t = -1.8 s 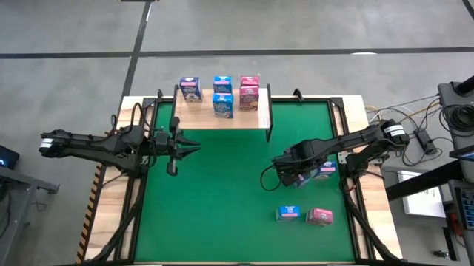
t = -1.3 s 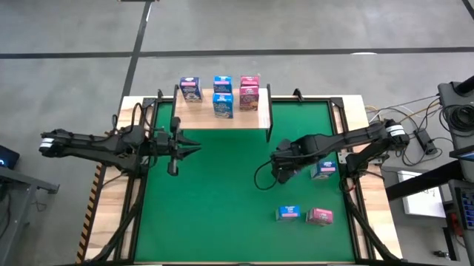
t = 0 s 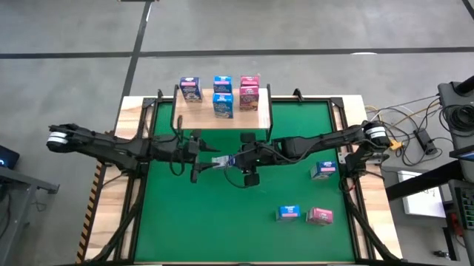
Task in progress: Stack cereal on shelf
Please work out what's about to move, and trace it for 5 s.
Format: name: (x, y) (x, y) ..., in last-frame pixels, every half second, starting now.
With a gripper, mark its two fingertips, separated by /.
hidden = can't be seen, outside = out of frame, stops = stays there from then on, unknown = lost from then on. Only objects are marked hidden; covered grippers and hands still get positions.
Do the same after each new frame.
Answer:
dark blue cereal box: (224, 161) (223, 159) (223, 158) (222, 158) (222, 154) (219, 146) (195, 116) (188, 109) (186, 110) stops
robot's left gripper: (220, 152)/(220, 163) (225, 151)/(226, 165) (226, 151)/(227, 162) (226, 152)/(227, 160) (226, 152)/(227, 159) (217, 144)/(218, 152) (186, 112)/(191, 117) (182, 111)/(188, 114) (180, 112)/(188, 116) (178, 110)/(189, 115) (172, 109)/(184, 114)
robot's right gripper: (233, 164)/(233, 156) (232, 161)/(231, 154) (232, 161)/(231, 154) (231, 162)/(231, 154) (230, 162)/(230, 150) (247, 152)/(247, 139) (253, 157)/(253, 144) (248, 160)/(249, 147) (247, 160)/(247, 148) (246, 160)/(247, 148) (249, 157)/(250, 144)

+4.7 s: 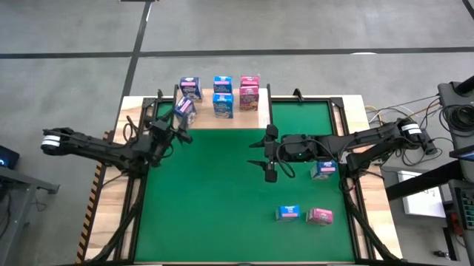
robot's left gripper: (175, 108)/(187, 114) (178, 111)/(190, 118) (185, 109)/(195, 119) (177, 108)/(188, 115) (179, 109)/(189, 116) (174, 100)/(184, 107) (174, 100)/(186, 108) (177, 99)/(189, 107) (180, 98)/(191, 107) (180, 100)/(188, 107) (182, 100)/(186, 108)
robot's right gripper: (247, 160)/(247, 148) (251, 157)/(252, 144) (255, 159)/(255, 146) stops

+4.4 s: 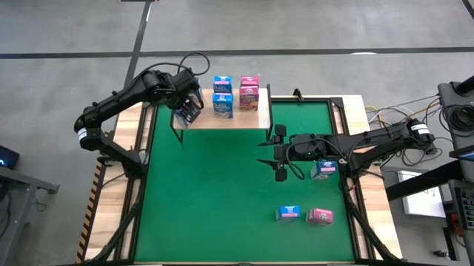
dark blue cereal box: (187, 112) (190, 111) (193, 110) (194, 106) (193, 102) stops
robot's left gripper: (180, 100)/(188, 107) (181, 100)/(187, 107) (193, 103)/(193, 113) (193, 96)/(192, 105) (193, 93)/(192, 102) (192, 93)/(191, 102) (192, 92)/(191, 103) (191, 88)/(191, 101) (194, 97)/(196, 109) (206, 132)/(206, 146) (212, 143)/(212, 156)

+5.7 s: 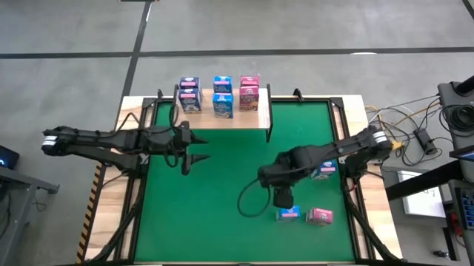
light blue cereal box: (287, 214) (287, 214) (287, 214) (287, 214) (287, 214) (287, 214) hidden hidden hidden (250, 169) (243, 131)
robot's right gripper: (278, 193)/(279, 182) (282, 212)/(283, 199) (289, 218)/(291, 206) (289, 221)/(290, 209) (289, 218)/(289, 206) (288, 217)/(289, 205) (284, 220)/(284, 208) (283, 217)/(283, 209) (269, 202)/(269, 194) (252, 174)/(252, 166) (245, 130)/(246, 123)

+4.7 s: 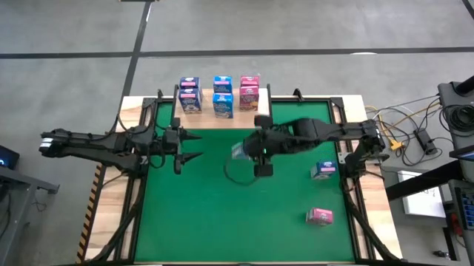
light blue cereal box: (244, 150) (243, 119) (230, 118) (235, 115) (236, 114) (236, 114) (233, 115) (233, 114) (233, 115) (232, 114) (227, 114)
robot's left gripper: (203, 138)/(204, 151) (203, 128)/(207, 142) (203, 123)/(207, 137) stops
robot's right gripper: (248, 152)/(248, 144) (243, 122)/(244, 115) (235, 119)/(235, 111) (237, 118)/(237, 111) (237, 119)/(237, 110) (237, 119)/(237, 111) (235, 120)/(236, 108) (236, 117)/(236, 104) (241, 117)/(242, 104) (251, 112)/(251, 110) (241, 112)/(241, 112)

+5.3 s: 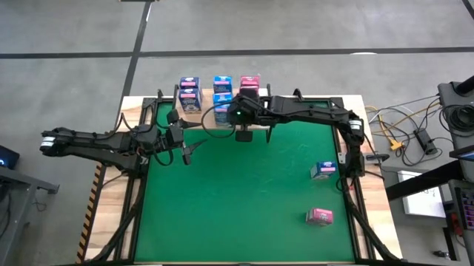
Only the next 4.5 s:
robot's left gripper: (203, 124)/(207, 138) (203, 125)/(207, 138) (207, 131)/(210, 145) (212, 128)/(215, 141) (212, 126)/(215, 138) (212, 131)/(214, 144) stops
robot's right gripper: (236, 115)/(236, 114) (235, 115)/(235, 115) (245, 121)/(245, 121) (235, 130)/(235, 130) (234, 133)/(234, 133) (250, 151)/(250, 151) (300, 167)/(300, 167) (310, 174)/(310, 168) (322, 176)/(321, 161) (330, 175)/(328, 160)

